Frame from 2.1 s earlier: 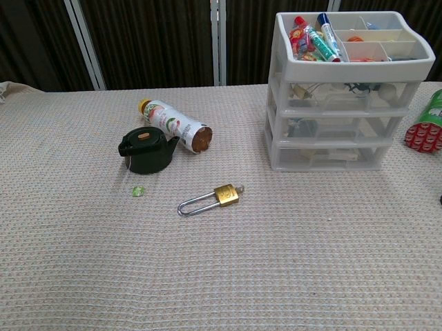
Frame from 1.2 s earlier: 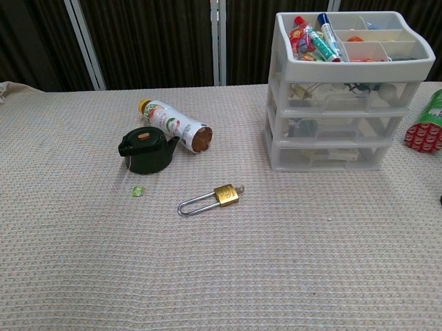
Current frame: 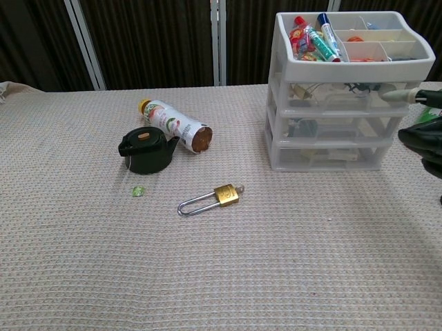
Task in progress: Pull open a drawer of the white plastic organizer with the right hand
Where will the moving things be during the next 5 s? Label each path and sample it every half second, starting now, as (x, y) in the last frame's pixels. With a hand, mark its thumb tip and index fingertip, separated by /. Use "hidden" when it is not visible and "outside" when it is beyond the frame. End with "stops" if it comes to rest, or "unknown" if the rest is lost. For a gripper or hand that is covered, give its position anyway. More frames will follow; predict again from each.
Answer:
clear plastic drawer: (344, 94) (344, 94) (344, 94) (344, 94) (344, 94) (343, 95) (340, 97) (338, 102) (337, 108) (338, 111) (338, 113)
white pouch with black drawstring: (339, 85) (339, 85) (339, 85) (339, 85) (339, 85) (339, 85) (338, 86) (340, 89) (343, 93) (344, 95) (344, 97)
right robot hand: (399, 134)/(381, 97) (365, 142)/(356, 108) (347, 139)/(343, 108) (337, 135)/(336, 107) (329, 133)/(330, 107) (322, 132)/(323, 108) (317, 131)/(315, 110) (314, 138)/(307, 116) (314, 154)/(305, 125) (326, 164)/(321, 122) (347, 167)/(344, 99)

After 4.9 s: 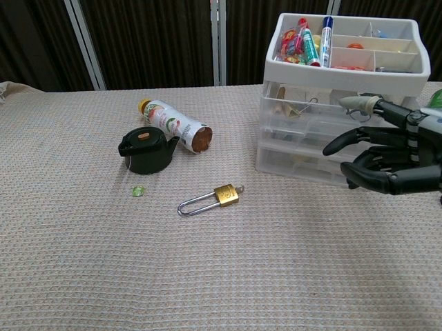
clear plastic drawer: (338, 113) (338, 113) (338, 113) (340, 116) (342, 124) (344, 129) stops
white pouch with black drawstring: (344, 97) (344, 97) (344, 97) (345, 99) (349, 107) (352, 112) stops
right robot hand: (342, 166)/(339, 102) (365, 163)/(357, 92) (380, 150)/(364, 94) (369, 145)/(358, 111) (368, 140)/(366, 130) (370, 134)/(367, 118) (369, 117)/(352, 74) (362, 109)/(328, 52) (338, 87)/(288, 37) (342, 85)/(295, 49) (362, 97)/(322, 73)

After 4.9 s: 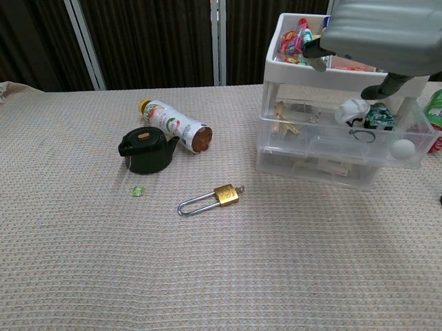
white pouch with black drawstring: (352, 112) (352, 112) (352, 112) (351, 113) (351, 114) (351, 115) (351, 100) (406, 42) hidden hidden hidden
right robot hand: (362, 94)/(323, 70) (365, 107)/(322, 87) (359, 114)/(316, 99) (363, 116)/(328, 103) (365, 118)/(337, 108) (363, 119)/(339, 112) (365, 103)/(342, 94) (423, 43)/(404, 33) outside outside outside

